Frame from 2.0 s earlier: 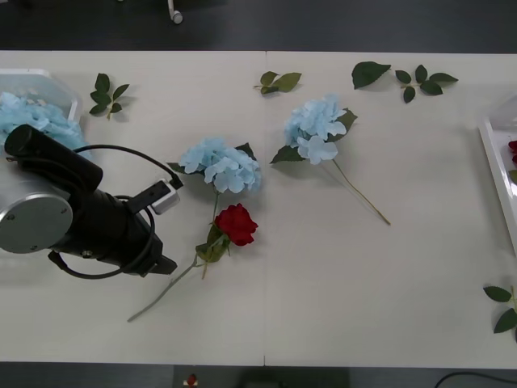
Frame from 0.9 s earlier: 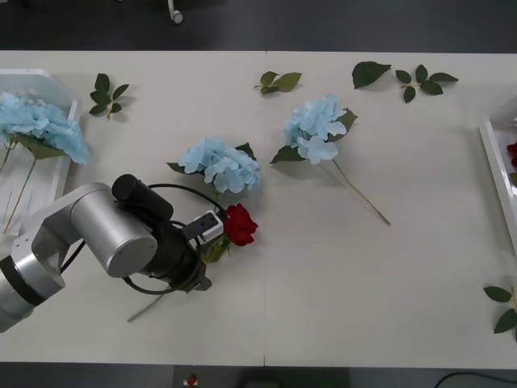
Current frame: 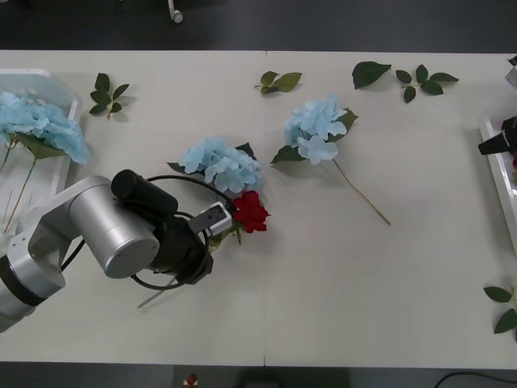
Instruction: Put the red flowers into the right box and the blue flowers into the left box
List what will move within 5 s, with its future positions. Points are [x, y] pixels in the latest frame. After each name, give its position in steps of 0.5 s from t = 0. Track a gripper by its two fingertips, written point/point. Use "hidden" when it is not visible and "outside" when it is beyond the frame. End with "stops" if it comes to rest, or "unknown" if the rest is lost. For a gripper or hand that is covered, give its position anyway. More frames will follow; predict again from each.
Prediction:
red rose: [217, 239] [242, 211] [255, 136] [267, 76] [272, 53] [273, 50] stops
robot's left gripper: [204, 257]/[203, 257] [224, 238]/[224, 238] [256, 172]/[256, 172] [269, 106]/[269, 106] [279, 80]/[278, 80] stops
robot's right gripper: [487, 148]/outside [428, 132]/[464, 122] [353, 151]/[384, 141] [358, 141]/[386, 131] [428, 102]/[441, 104] [449, 147]/[443, 141] [408, 174]/[390, 158] [318, 184]/[308, 161] [256, 199]/[250, 175] [241, 166]/[240, 161] [240, 157]/[240, 157]

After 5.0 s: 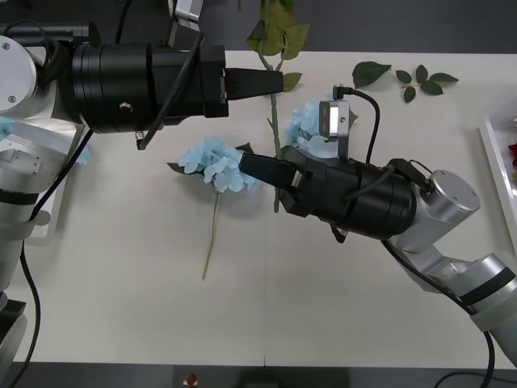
red rose: [273, 46] [316, 51] [360, 56] [455, 73] [497, 87] hidden hidden hidden hidden hidden hidden
robot's left gripper: [280, 80]/[278, 81] [287, 77]/[273, 83] [286, 73]/[271, 80] [232, 134]/[203, 135] [229, 179]/[186, 178] [221, 212]/[178, 202] [224, 213]/[183, 204] [233, 217]/[193, 209] [231, 220]/[191, 211] stops
robot's right gripper: [240, 157]/[240, 157] [243, 150]/[243, 150] [327, 149]/[326, 148] [467, 154]/[467, 154] outside outside outside outside [498, 169]/outside [431, 151]/[463, 141] [338, 141]/[367, 129]

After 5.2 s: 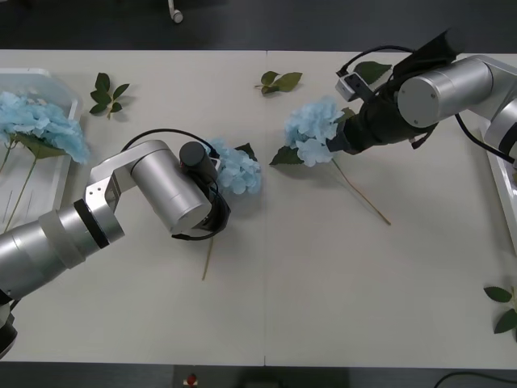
blue hydrangea: [217, 188] [218, 182] [205, 151] [136, 112] [38, 76] [2, 98] [3, 118] [3, 124] [3, 128] stops
blue hydrangea: [323, 148] [323, 148] [323, 148] [325, 147] [328, 146] [331, 117] [331, 55] [300, 40] [264, 36] [234, 32] [237, 28]
robot's left gripper: [222, 220]/[195, 213] [206, 209]/[206, 209] [198, 179]/[198, 179] [139, 136]/[139, 136] outside outside outside outside outside outside [38, 99]/[39, 80]
robot's right gripper: [331, 145]/[358, 131] [333, 160]/[357, 139] [332, 166]/[354, 144] [334, 171]/[349, 156] [343, 164]/[343, 164] [345, 146]/[345, 146] [350, 89]/[350, 89] [278, 57]/[278, 57] [231, 62]/[231, 62] [221, 65]/[221, 65] [224, 56]/[225, 56]

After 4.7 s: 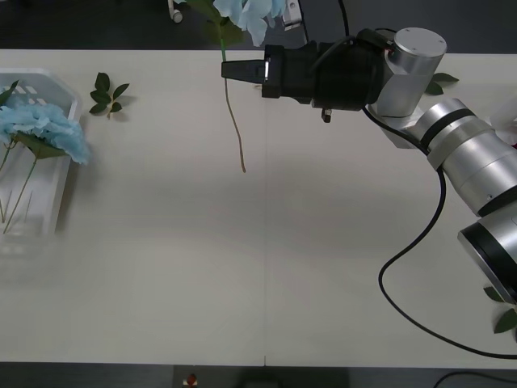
blue hydrangea: [234, 32] [238, 26] [238, 21] [238, 21] [238, 21] [225, 20] [205, 19] [185, 18] [27, 12] [2, 12] hidden
robot's left gripper: outside [85, 114]/[94, 98] [186, 131]/[189, 118] [233, 147]/[233, 134] [247, 143]/[247, 138] [248, 137]/[248, 137] [248, 137]/[248, 137] [195, 120]/[195, 120] [40, 96]/[40, 96] outside outside
robot's right gripper: [221, 65]/[221, 65] [224, 56]/[225, 56] [224, 49]/[225, 49] [224, 49]/[224, 49] [224, 49]/[224, 49] [224, 47]/[225, 47] [230, 53]/[235, 56] [260, 66]/[264, 63] [282, 135]/[285, 112] [309, 148]/[308, 115] [318, 155]/[315, 119]

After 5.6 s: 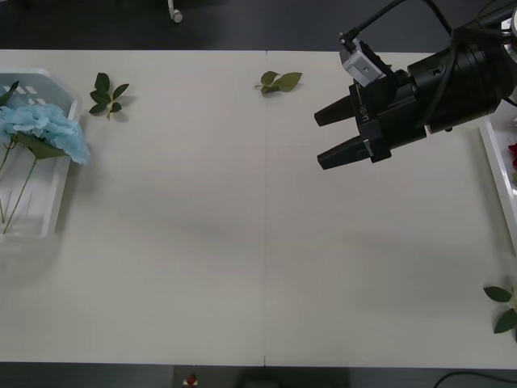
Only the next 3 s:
robot's left gripper: outside outside outside outside outside [33, 157]/[37, 109] [91, 167]/[95, 113]

